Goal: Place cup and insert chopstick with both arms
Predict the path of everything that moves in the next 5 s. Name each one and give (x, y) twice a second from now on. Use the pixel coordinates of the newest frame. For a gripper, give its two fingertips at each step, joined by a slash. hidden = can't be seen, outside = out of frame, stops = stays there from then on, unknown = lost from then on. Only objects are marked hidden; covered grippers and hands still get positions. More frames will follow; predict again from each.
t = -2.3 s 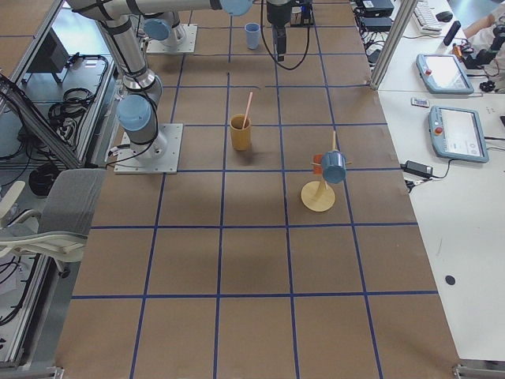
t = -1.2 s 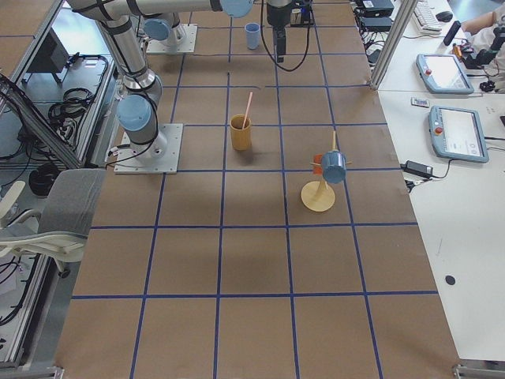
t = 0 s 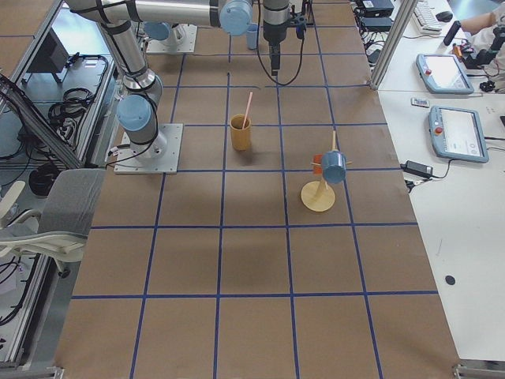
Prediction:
robot's left gripper: outside outside outside outside outside/(249, 10) (249, 17)/(249, 27) (247, 25)/(246, 34) (245, 32)/(245, 37) (246, 34)/(246, 34) (253, 36)/(253, 36) (256, 53)/(256, 53)
robot's right gripper: (273, 58)/(274, 75) (269, 66)/(274, 81) (255, 74)/(268, 87) (246, 88)/(262, 98) (249, 98)/(261, 104) (249, 99)/(260, 104) (249, 101)/(257, 105) (247, 102)/(252, 104) (247, 101)/(250, 102) (248, 99)/(250, 100) (250, 87)/(252, 88)

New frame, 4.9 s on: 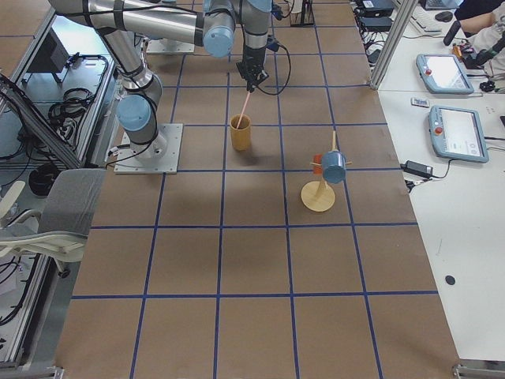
pink chopstick: (243, 111) (246, 97) (251, 85) (262, 75) (273, 66) (276, 60) (279, 54) (277, 54) (273, 60) (272, 75) (272, 75)
robot's left gripper: (255, 49)/(255, 49) (259, 65)/(260, 65) (262, 71)/(263, 71) (264, 62)/(272, 69) (270, 37)/(276, 46) (262, 5)/(263, 15) outside outside outside stops
robot's right gripper: (249, 91)/(251, 92) (253, 76)/(254, 77) (261, 60)/(262, 62) (272, 50)/(273, 51) (281, 44)/(282, 46) (290, 35)/(290, 36) (287, 33)/(287, 34) (280, 36)/(281, 37) (276, 38)/(277, 40) (276, 38)/(278, 45) (279, 27)/(283, 43)

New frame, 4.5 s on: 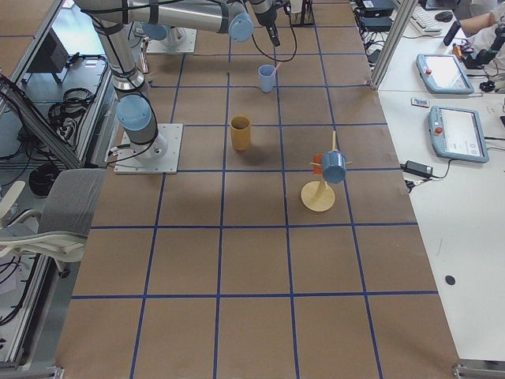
robot's right gripper: (276, 39)/(278, 45) (279, 28)/(283, 44) (283, 23)/(285, 39) (276, 38)/(279, 53) (274, 44)/(278, 59) stops

